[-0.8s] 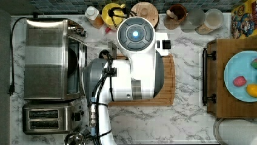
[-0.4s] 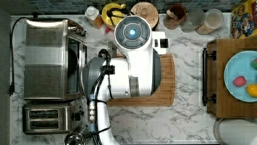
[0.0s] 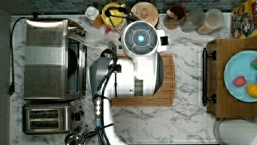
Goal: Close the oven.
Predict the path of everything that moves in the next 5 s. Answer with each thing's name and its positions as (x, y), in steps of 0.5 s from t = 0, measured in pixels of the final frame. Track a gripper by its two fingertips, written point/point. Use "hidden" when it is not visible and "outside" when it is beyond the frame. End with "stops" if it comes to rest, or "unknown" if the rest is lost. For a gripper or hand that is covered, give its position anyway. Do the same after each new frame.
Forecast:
glass toaster oven door: (100, 70) (100, 70) (100, 70) (100, 70) (100, 70) (100, 70) (100, 70) (100, 70) (100, 70) (98, 69) (93, 69)
gripper: (136, 51)/(132, 49) (131, 61)/(128, 60) (137, 70)/(134, 69) (132, 69)/(130, 69) (126, 70)/(124, 70) (125, 70)/(122, 70) (119, 73)/(116, 73) (118, 73)/(115, 73) (117, 73)/(115, 73) (114, 73)/(111, 72) (104, 71)/(101, 71)

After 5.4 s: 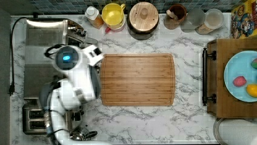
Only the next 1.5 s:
glass toaster oven door: (89, 68) (80, 68) (74, 68) (74, 68)
gripper: (89, 70)/(85, 70) (72, 72)/(68, 72) (74, 74)/(70, 73) (81, 67)/(77, 66)

